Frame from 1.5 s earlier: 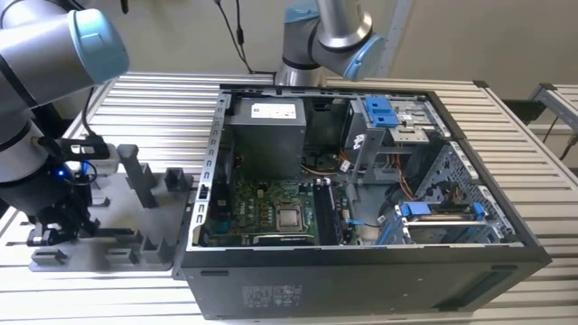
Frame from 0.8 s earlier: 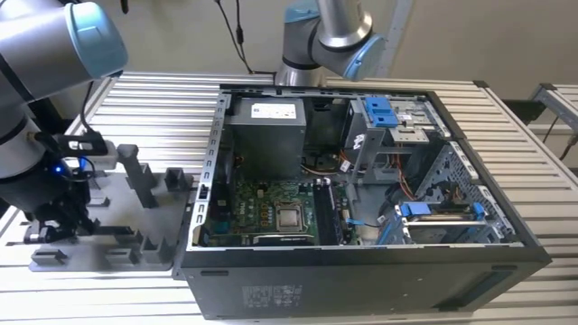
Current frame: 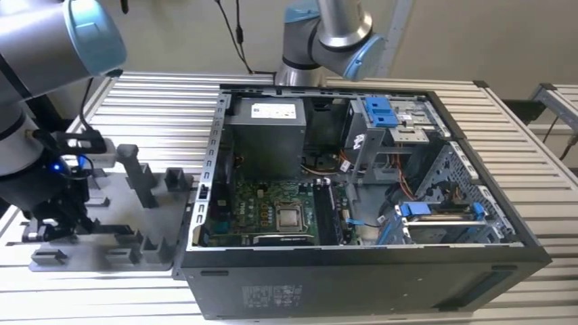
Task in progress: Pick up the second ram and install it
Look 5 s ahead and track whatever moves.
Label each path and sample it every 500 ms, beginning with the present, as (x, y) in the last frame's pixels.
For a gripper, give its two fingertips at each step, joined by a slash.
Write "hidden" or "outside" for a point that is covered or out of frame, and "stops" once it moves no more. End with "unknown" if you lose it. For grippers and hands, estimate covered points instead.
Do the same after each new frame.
RAM stick: (88, 229) (87, 228) (86, 226) (85, 225) (84, 223) (84, 223) (83, 222) (81, 220) (80, 219) (78, 217) (76, 215)
gripper: (87, 230)/(86, 232) (86, 229)/(85, 231) (85, 227)/(84, 230) (84, 226)/(83, 228) (82, 224)/(81, 227) (81, 222)/(80, 225) (81, 222)/(80, 225) (80, 220)/(79, 223) (77, 219)/(76, 221) (75, 217)/(74, 219) (73, 215)/(72, 217)

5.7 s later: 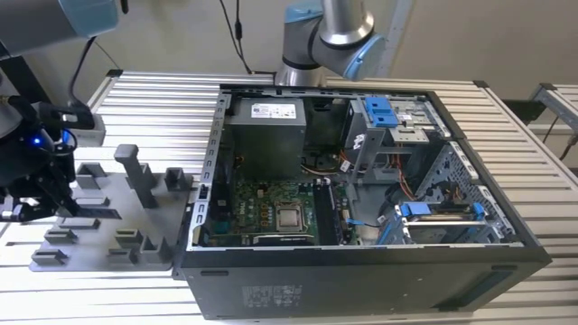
RAM stick: (74, 213) (73, 212) (71, 210) (69, 207) (67, 204) (65, 202) (64, 200) (62, 198) (60, 196) (58, 193) (56, 191)
gripper: (71, 212)/(70, 215) (70, 211)/(69, 213) (69, 209)/(67, 211) (67, 206)/(65, 209) (65, 204)/(63, 207) (63, 202)/(61, 205) (61, 200)/(60, 202) (59, 198)/(58, 200) (58, 196)/(56, 198) (56, 193)/(54, 196) (54, 191)/(52, 193)

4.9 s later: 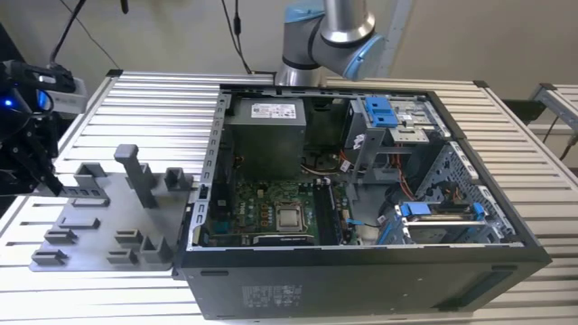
RAM stick: (56, 191) (54, 189) (52, 186) (50, 184) (49, 182) (48, 181) (47, 180) (46, 179) stops
gripper: (54, 191)/(53, 194) (52, 188)/(50, 191) (50, 186)/(48, 189) (48, 184)/(47, 187) (47, 183)/(46, 186) (46, 181)/(44, 184) (45, 180)/(43, 182) (44, 178)/(42, 181) stops

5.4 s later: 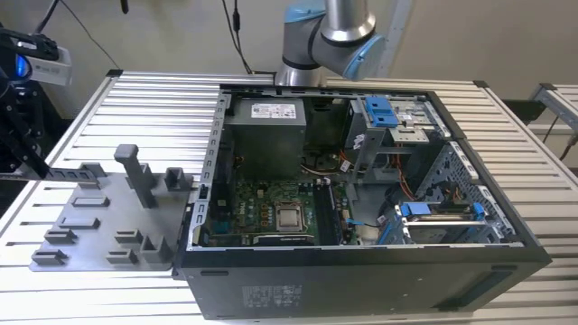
RAM stick: (42, 174) (41, 173) (40, 171) (39, 169) (38, 167) (36, 165) (34, 163) (32, 161) (30, 159) (26, 154) (22, 149)
gripper: (40, 174)/(38, 177) (39, 173)/(37, 175) (38, 171)/(36, 174) (36, 169)/(34, 172) (35, 167)/(33, 170) (32, 164)/(30, 167) (30, 162)/(28, 165) (29, 160)/(27, 163) (27, 158)/(25, 161) (24, 154)/(22, 157) (19, 149)/(17, 152)

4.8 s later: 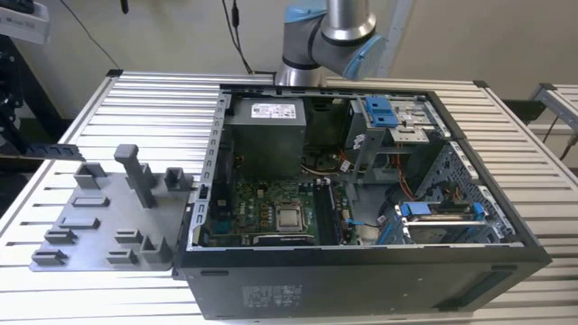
RAM stick: (23, 151) (20, 145) (16, 140) (12, 135) (8, 129) (7, 127) (7, 127) (8, 127) (10, 127) (15, 127) (20, 127)
gripper: (21, 151)/(19, 154) (16, 145)/(14, 148) (10, 138)/(8, 141) (7, 133)/(4, 136) (2, 127)/outside (2, 127)/outside (2, 127)/outside (3, 127)/(1, 130) stops

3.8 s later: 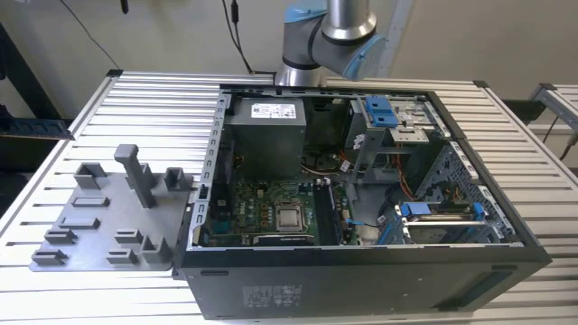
RAM stick: (8, 127) (13, 127) (18, 127) (23, 127) (29, 127) (36, 127) (42, 127) (47, 127) (50, 127) (54, 127) (58, 127)
gripper: (4, 127)/(1, 130) (4, 127)/(2, 130) (5, 127)/(3, 130) (13, 127)/(11, 130) (25, 127)/(22, 130) (33, 127)/(30, 130) (39, 127)/(36, 130) (43, 127)/(41, 130) (48, 127)/(46, 130) (52, 127)/(50, 130) (55, 127)/(53, 130)

